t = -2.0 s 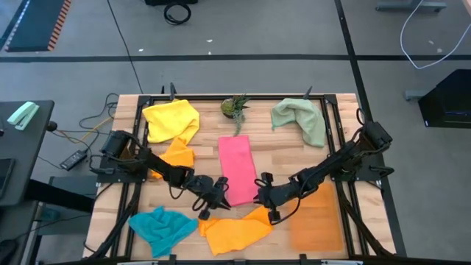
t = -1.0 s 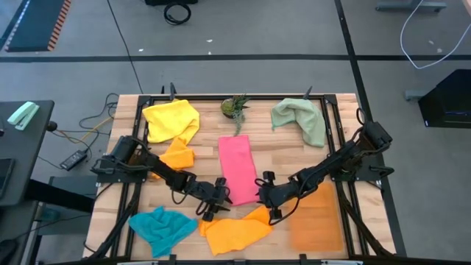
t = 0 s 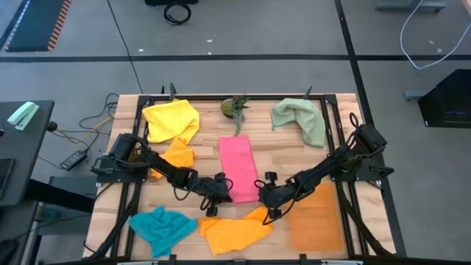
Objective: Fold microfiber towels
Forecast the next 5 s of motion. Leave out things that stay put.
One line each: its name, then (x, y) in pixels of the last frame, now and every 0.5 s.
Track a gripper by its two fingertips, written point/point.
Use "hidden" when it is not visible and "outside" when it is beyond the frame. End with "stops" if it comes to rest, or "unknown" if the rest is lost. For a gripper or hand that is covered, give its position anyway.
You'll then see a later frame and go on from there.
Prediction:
pink towel: (238, 169) (239, 175) (239, 182) (239, 186) (239, 184) (238, 182) (238, 178) (239, 172) (237, 172) (235, 172) (250, 169)
robot's left gripper: (228, 203)/(228, 203) (229, 210)/(229, 210) (224, 200)/(224, 201) (223, 171)/(223, 171) (224, 160)/(225, 164) (226, 168)/(226, 170) (228, 168)/(228, 168) (228, 163)/(228, 163) (225, 172)/(225, 172) (226, 172)/(225, 176) (217, 156)/(217, 156)
robot's right gripper: (260, 201)/(260, 195) (255, 201)/(255, 201) (248, 204)/(248, 204) (250, 173)/(250, 172) (247, 164)/(250, 160) (245, 187)/(246, 185) (247, 189)/(247, 189) (252, 160)/(252, 160) (258, 187)/(258, 187) (244, 177)/(244, 177) (247, 168)/(247, 167)

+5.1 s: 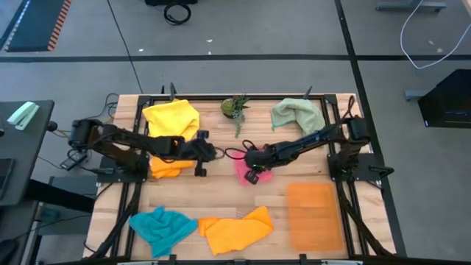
pink towel: (253, 168) (287, 164) (292, 162) (297, 159) stops
pale green towel: (301, 119) (301, 119) (301, 119) (301, 119) (301, 119) (301, 119) (289, 122) (237, 141) (229, 169) (231, 169) (233, 169)
robot's left gripper: (216, 153)/(216, 153) (213, 146)/(213, 146) (213, 145)/(213, 146) (213, 146)/(213, 148) (198, 155)/(198, 160) (199, 155)/(199, 159) (201, 154)/(201, 156) (196, 153)/(195, 155) (200, 176)/(200, 177) (209, 195)/(206, 200) (208, 194)/(204, 201)
robot's right gripper: (253, 167)/(253, 167) (285, 163)/(285, 163) (295, 158)/(295, 158) (286, 131)/(287, 131) (285, 126)/(289, 118) (290, 119)/(291, 113) (278, 99)/(278, 99) (249, 116)/(249, 116) (265, 162)/(265, 162) (266, 167)/(268, 163) (276, 177)/(277, 171)

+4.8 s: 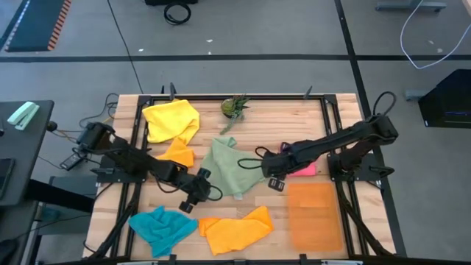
robot's left gripper: (209, 193)/(205, 201) (208, 195)/(206, 198) (207, 195)/(206, 196) (207, 196)/(207, 196) (208, 196)/(208, 196) (208, 196)/(208, 196) (208, 196)/(208, 197) (209, 196)/(208, 197) (209, 196)/(208, 197) (207, 188)/(207, 188) (210, 171)/(210, 171)
robot's right gripper: (274, 172)/(276, 166) (276, 181)/(276, 175) (279, 181)/(280, 175) (286, 173)/(284, 169) (281, 169)/(278, 169) (279, 168)/(277, 168) (278, 165)/(276, 165) (275, 165)/(273, 166) (266, 162)/(265, 161) (272, 168)/(272, 166) (262, 181)/(260, 172)

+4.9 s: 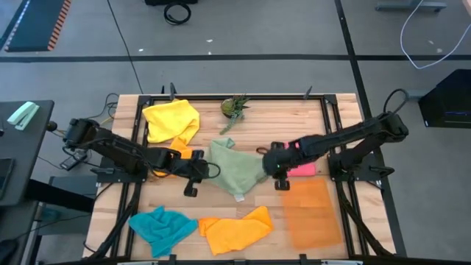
pale green towel: (234, 167) (231, 163) (230, 161) (230, 161) (230, 160) (230, 160) (230, 160) (237, 171) (231, 144) (224, 139) (227, 160)
robot's left gripper: (209, 176)/(209, 176) (205, 147)/(205, 147) (203, 146)/(203, 147) (199, 143)/(199, 143) (200, 145)/(200, 146) (200, 145)/(200, 146) (200, 146)/(200, 147) (188, 161)/(188, 161) (176, 135)/(176, 136) (179, 138)/(179, 138) (180, 193)/(180, 193)
robot's right gripper: (269, 176)/(268, 170) (258, 181)/(259, 172) (267, 179)/(268, 170) (266, 175)/(268, 165) (262, 166)/(264, 157) (268, 170)/(270, 161) (270, 162)/(270, 162) (268, 162)/(268, 162) (277, 112)/(277, 112) (267, 124)/(267, 124) (269, 195)/(269, 195)

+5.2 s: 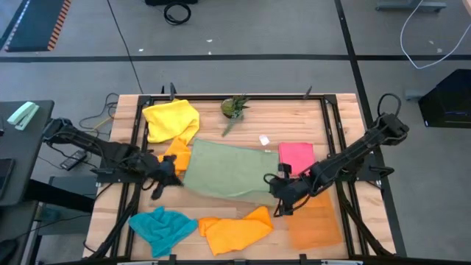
pale green towel: (231, 172) (229, 163) (230, 161) (232, 161) (233, 161) (234, 162) (233, 164) (230, 169) (227, 169) (230, 168) (235, 166)
robot's left gripper: (185, 184)/(185, 184) (189, 146)/(189, 147) (194, 138)/(195, 141) (202, 150)/(202, 155) (202, 167)/(202, 167) (215, 181)/(215, 181) (209, 166)/(209, 166) (214, 192)/(214, 193) (214, 174)/(214, 175) (211, 183)/(211, 183) (217, 182)/(217, 182)
robot's right gripper: (269, 190)/(269, 190) (271, 160)/(271, 160) (275, 155)/(275, 154) (261, 161)/(265, 155) (265, 164)/(265, 164) (257, 137)/(257, 137) (258, 173)/(258, 173) (260, 139)/(260, 139) (245, 164)/(245, 164) (247, 169)/(247, 169) (257, 151)/(257, 151)

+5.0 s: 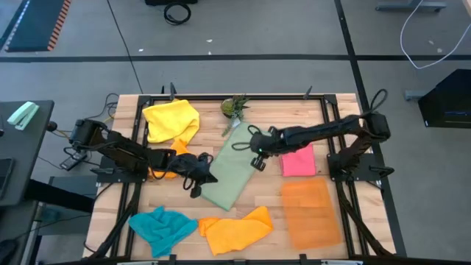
pale green towel: (235, 166) (235, 166) (238, 167) (244, 167) (247, 165) stops
orange towel: (235, 231) (235, 231) (235, 231) (235, 231) (235, 231) (235, 231) (235, 231) (230, 230) (210, 220) (190, 209) (180, 206)
teal towel: (162, 230) (162, 230) (162, 230) (162, 230) (162, 230) (162, 230) (162, 230) (161, 230) (155, 231) (149, 232) (147, 232)
robot's left gripper: (217, 182)/(217, 182) (215, 179)/(215, 179) (217, 183)/(217, 183) (219, 181)/(219, 181) (220, 178)/(220, 179) (214, 202)/(214, 203) (229, 224)/(229, 224) (222, 233)/(222, 233) (179, 211)/(179, 211) (179, 197)/(179, 198) (204, 212)/(204, 213)
robot's right gripper: (257, 151)/(257, 151) (231, 192)/(231, 192) (255, 196)/(255, 196) (243, 192)/(243, 192) (252, 196)/(252, 196) (248, 198)/(248, 198) (254, 213)/(254, 213) (259, 200)/(259, 200) (260, 201)/(260, 201) (260, 199)/(260, 199) (258, 194)/(258, 194)

